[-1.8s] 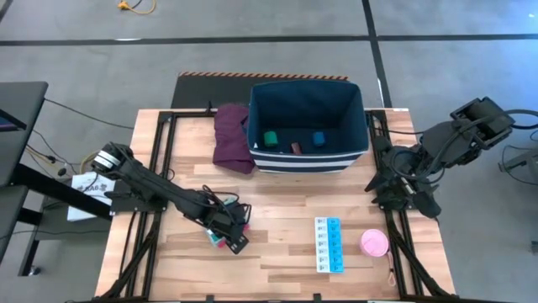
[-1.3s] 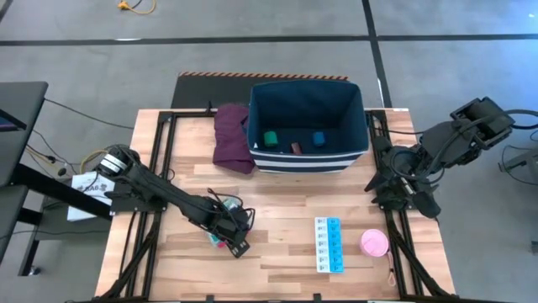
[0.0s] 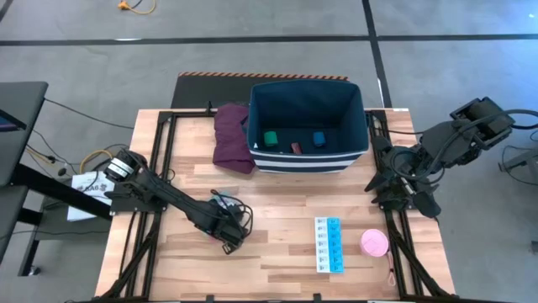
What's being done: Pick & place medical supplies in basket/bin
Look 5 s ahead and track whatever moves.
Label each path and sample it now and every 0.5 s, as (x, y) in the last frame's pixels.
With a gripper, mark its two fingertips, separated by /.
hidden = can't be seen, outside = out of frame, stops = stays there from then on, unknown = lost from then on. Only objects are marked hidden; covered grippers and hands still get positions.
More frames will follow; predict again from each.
teal and pink medicine box: (226, 220) (253, 173) (279, 125) (283, 131) (289, 136) (300, 141) stops
robot's left gripper: (226, 228)/(226, 228) (255, 234)/(255, 234) (283, 152)/(283, 152) (295, 127)/(295, 127) (293, 141)/(295, 144) (302, 124)/(308, 129) (306, 120)/(310, 124) (303, 132)/(305, 138) (295, 154)/(296, 161) (282, 156)/(282, 164) (269, 136)/(271, 145)
robot's right gripper: (371, 202)/(365, 192) (369, 205)/(363, 196) (368, 232)/(362, 222) (363, 236)/(357, 225) (363, 235)/(357, 225) (364, 236)/(357, 226) (366, 235)/(360, 225) (355, 251)/(355, 242) (358, 292)/(364, 283) outside outside

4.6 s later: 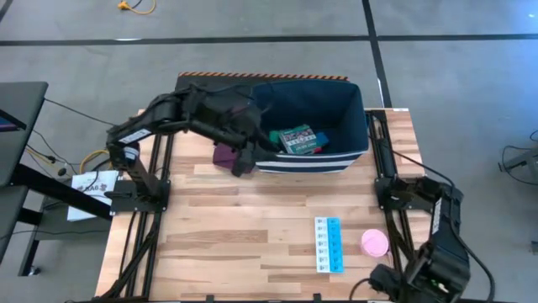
round pink container with strap: (374, 242) (374, 242) (374, 242) (373, 242) (372, 242) (361, 224) (352, 210) stops
robot's left gripper: (279, 151)/(279, 159) (269, 134)/(271, 142) (270, 132)/(272, 140) (270, 130)/(272, 138) (270, 131)/(272, 139) (269, 128)/(272, 136) (269, 130)/(272, 138) stops
robot's right gripper: outside outside/(405, 297) (387, 257)/(394, 252) (379, 250)/(380, 249) (379, 249)/(379, 249) (362, 224)/(362, 224) (352, 222)/(352, 222) (388, 250)/(388, 250) (386, 255)/(389, 250) (380, 242)/(387, 231) (378, 231)/(384, 220)

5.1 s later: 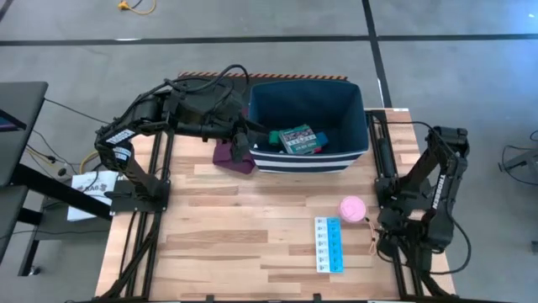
round pink container with strap: (352, 209) (352, 209) (352, 210) (353, 212) (353, 213) (342, 242) (324, 203) (305, 164) (291, 132) (301, 127) (314, 122)
robot's right gripper: (374, 229)/(379, 219) (367, 227)/(371, 217) (362, 222)/(368, 214) (360, 225)/(363, 221) (354, 239)/(354, 238) (334, 239)/(334, 238) (315, 136)/(316, 134) (316, 117)/(317, 116) (303, 144)/(306, 141) (311, 139)/(317, 130) (332, 145)/(336, 138)

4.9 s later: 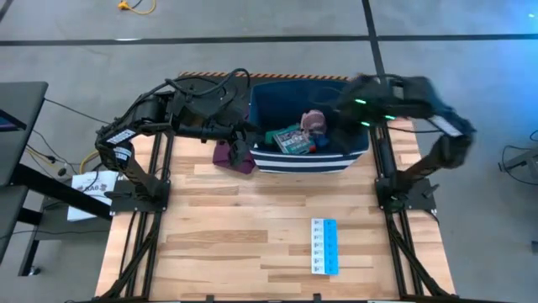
robot's left gripper: (261, 130)/(264, 139) (264, 150)/(266, 158) (296, 216)/(296, 221) (317, 243)/(317, 243) (312, 235)/(312, 235) (302, 231)/(302, 231) (314, 235)/(314, 235) (319, 224)/(319, 224) (322, 222)/(322, 222) (319, 223)/(319, 223) (321, 233)/(321, 233)
robot's right gripper: (326, 139)/(330, 132) (368, 203)/(369, 195) (358, 247)/(367, 240) (338, 276)/(345, 272) (332, 279)/(338, 275) (328, 298)/(335, 294) (308, 301)/(312, 298) (315, 293)/(317, 289) (333, 287)/(335, 281) (349, 272)/(356, 264) (326, 275)/(335, 270)

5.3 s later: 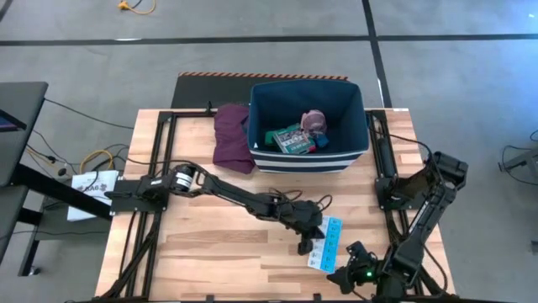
blue and white pill organizer: (324, 243) (324, 243) (316, 242) (299, 239) (290, 236) stops
robot's left gripper: (324, 236)/(324, 236) (323, 240)/(323, 240) (311, 240)/(311, 240) (293, 231)/(293, 231) (281, 216)/(281, 216) (275, 236)/(275, 236) (279, 233)/(279, 233) (282, 232)/(282, 232) (280, 233)/(280, 233) (280, 225)/(280, 225) (280, 235)/(280, 235)
robot's right gripper: (326, 277)/(334, 273) (326, 275)/(333, 269) (330, 282)/(337, 275) (324, 276)/(332, 271) (306, 253)/(315, 252) (299, 247)/(309, 247) (300, 237)/(311, 238) (291, 244)/(301, 246) stops

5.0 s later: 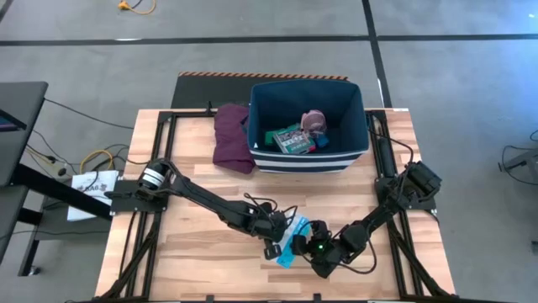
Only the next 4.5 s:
blue and white pill organizer: (290, 240) (290, 241) (291, 243) (295, 218) (300, 152) (312, 124) (293, 132) (278, 137) (274, 137) (272, 138)
robot's left gripper: (280, 235)/(280, 235) (279, 235)/(279, 235) (280, 238)/(280, 238) (266, 207)/(266, 207) (240, 160)/(240, 160) (240, 156)/(240, 156) (243, 154)/(243, 154) (243, 154)/(243, 154) (221, 139)/(221, 139) (194, 141)/(194, 141)
robot's right gripper: (289, 244)/(298, 246) (287, 244)/(297, 245) (286, 239)/(294, 240) (284, 240)/(289, 240) (282, 166)/(284, 165) (316, 109)/(320, 110) (291, 124)/(296, 125) (273, 126)/(278, 128) (313, 97)/(307, 95) (399, 141)/(393, 132)

